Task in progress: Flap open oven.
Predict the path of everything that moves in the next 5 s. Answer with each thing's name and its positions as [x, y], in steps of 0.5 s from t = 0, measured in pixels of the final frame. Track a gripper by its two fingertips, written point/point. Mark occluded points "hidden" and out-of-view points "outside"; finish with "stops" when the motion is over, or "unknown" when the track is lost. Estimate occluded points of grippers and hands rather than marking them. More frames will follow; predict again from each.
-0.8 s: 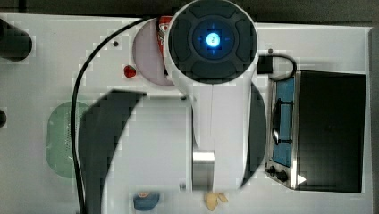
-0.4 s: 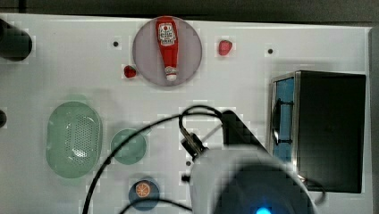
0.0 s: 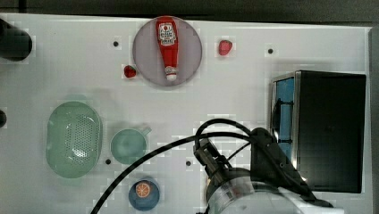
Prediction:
blue oven door with black handle: [283, 122] [283, 122] [283, 122] [283, 122] [283, 122] [283, 122] [283, 122] [283, 122] [275, 121] [260, 120] [253, 119]
gripper: [235, 187]/[210, 152] [224, 167]/[215, 155] [266, 163]/[255, 154] [304, 150]/[292, 145] [310, 129]/[298, 127] [300, 127]/[290, 126] [294, 124]/[284, 123] [293, 127]/[284, 127] [278, 125]/[269, 125] [247, 122]/[238, 123] [230, 126]/[223, 127]

